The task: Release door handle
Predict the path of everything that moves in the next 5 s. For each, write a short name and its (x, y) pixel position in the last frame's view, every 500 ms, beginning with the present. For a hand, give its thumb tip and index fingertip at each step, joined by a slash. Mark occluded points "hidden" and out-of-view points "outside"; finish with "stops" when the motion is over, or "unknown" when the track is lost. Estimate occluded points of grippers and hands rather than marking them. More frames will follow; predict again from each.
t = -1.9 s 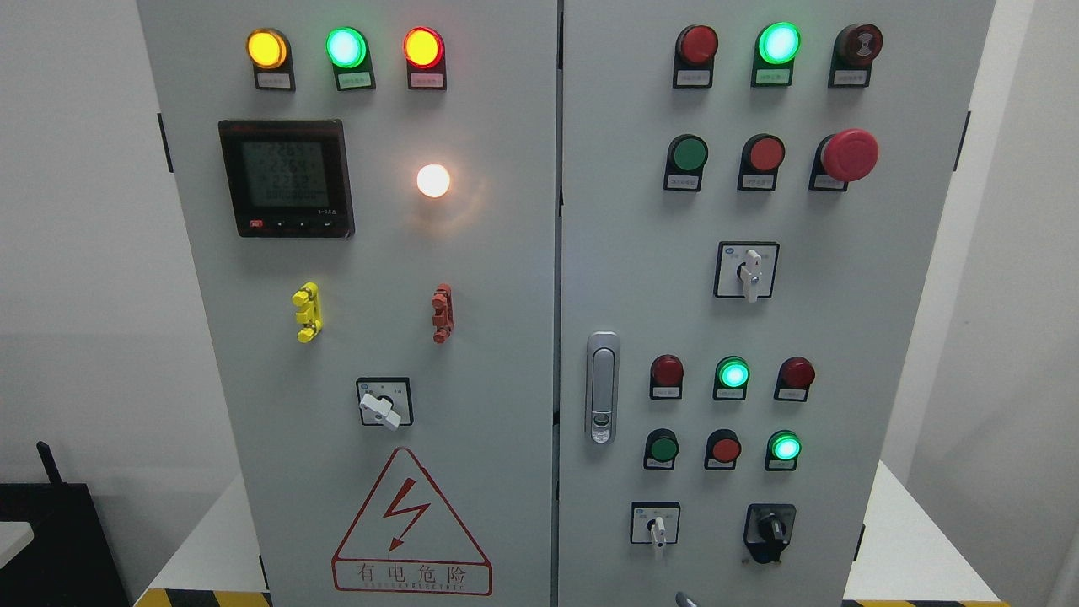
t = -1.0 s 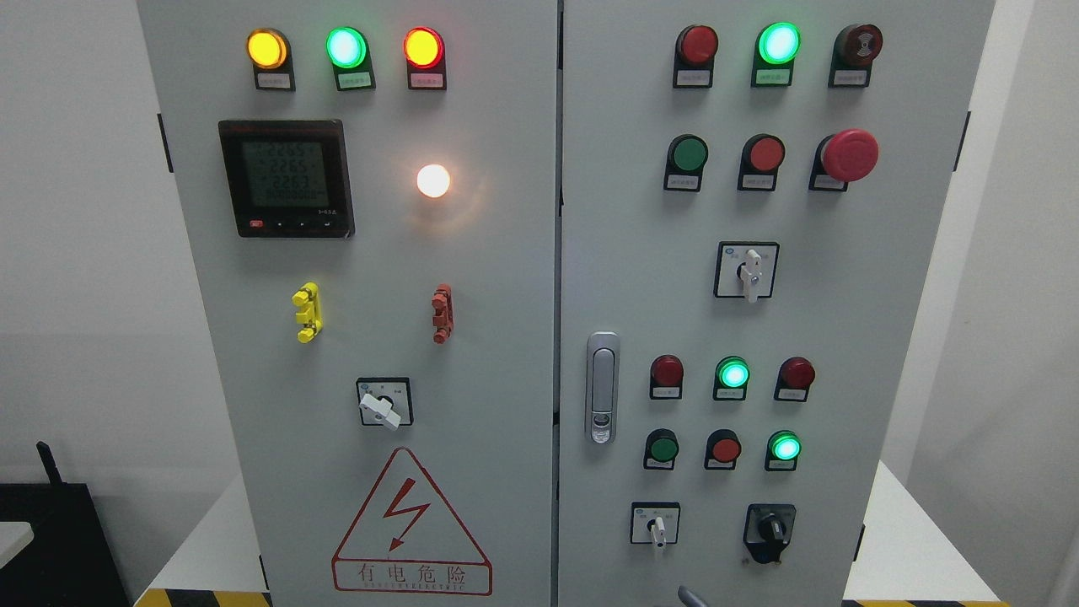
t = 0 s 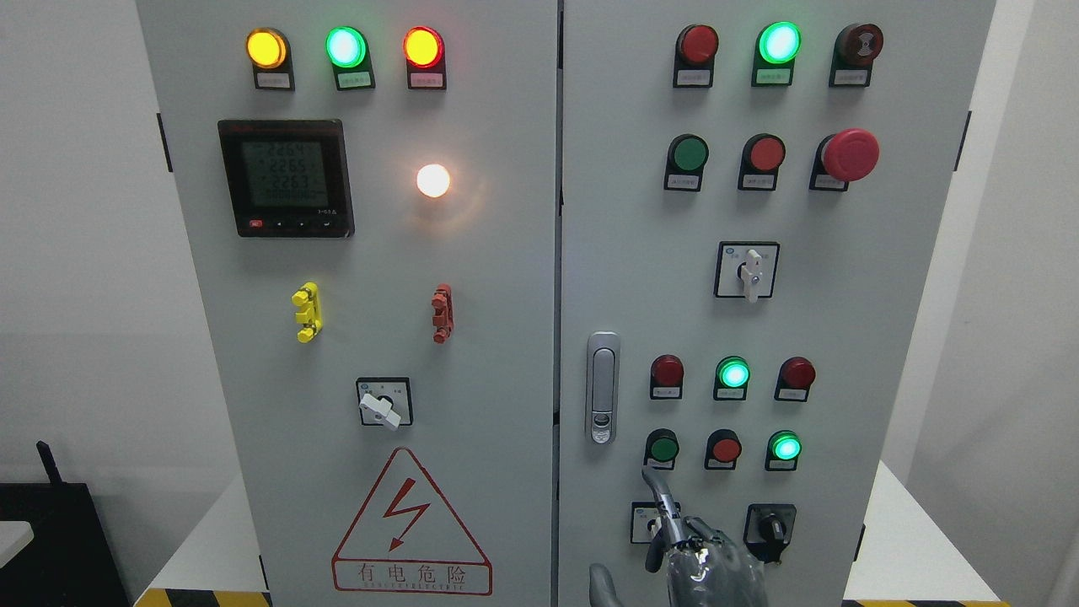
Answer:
robot hand: (595, 567)/(647, 470) (560, 545)/(599, 442) (554, 535)/(593, 438) (556, 531)/(593, 437) (562, 527)/(598, 431) (566, 523)/(603, 431) (566, 527)/(604, 432) (566, 525)/(604, 430) (569, 518)/(604, 444) (572, 507)/(608, 458) (575, 485)/(623, 454)

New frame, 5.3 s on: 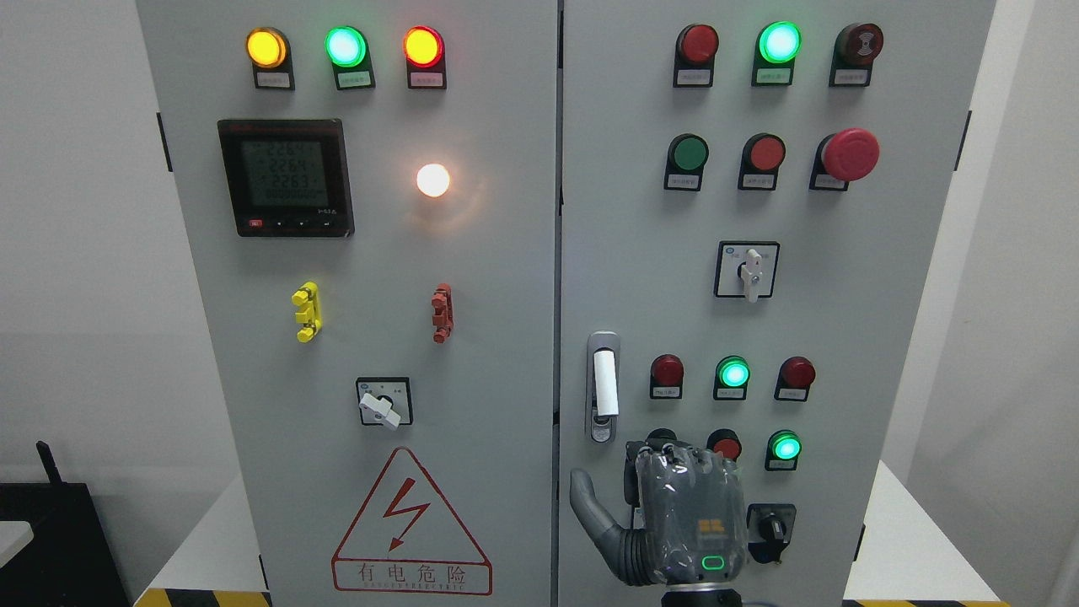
silver door handle: (605, 383) (605, 383) (605, 383) (609, 382) (613, 381) (616, 380) (620, 377) (622, 373) (625, 369) stops
robot hand: (577, 472)/(632, 452) (578, 435)/(636, 415) (586, 413)/(639, 397) (596, 406)/(644, 395) (603, 405)/(649, 397) (612, 406)/(656, 397) (620, 400)/(662, 392) (627, 393)/(666, 386) (632, 386)/(670, 379) (634, 391)/(674, 384) (642, 416)/(683, 402)

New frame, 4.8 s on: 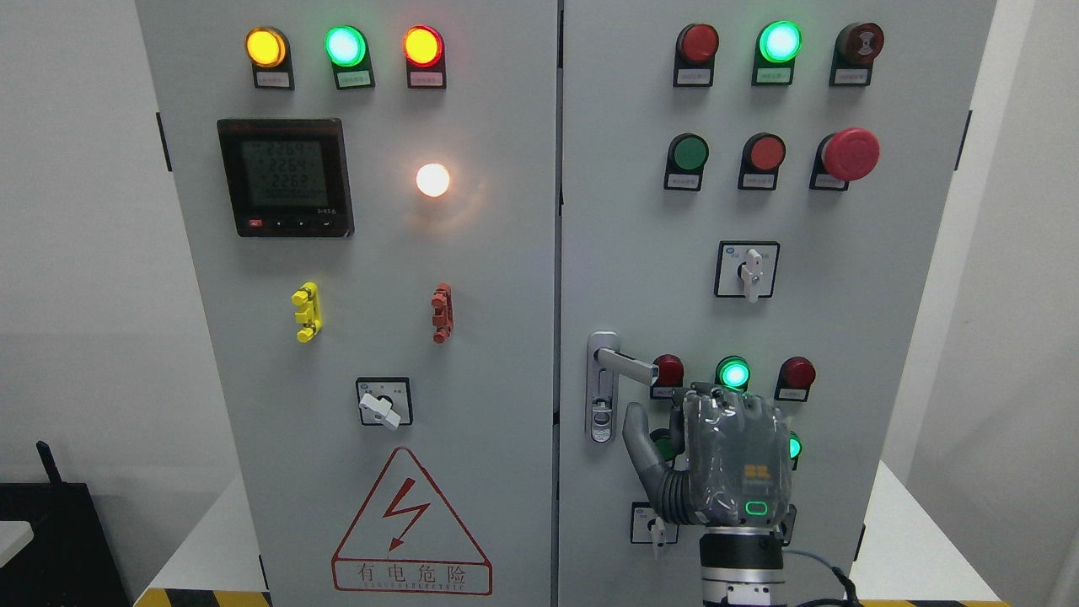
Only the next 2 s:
robot hand: (634, 405)/(676, 398) (654, 434)/(694, 407) (676, 456)/(720, 405) (706, 450)/(772, 366) (717, 449)/(784, 364)

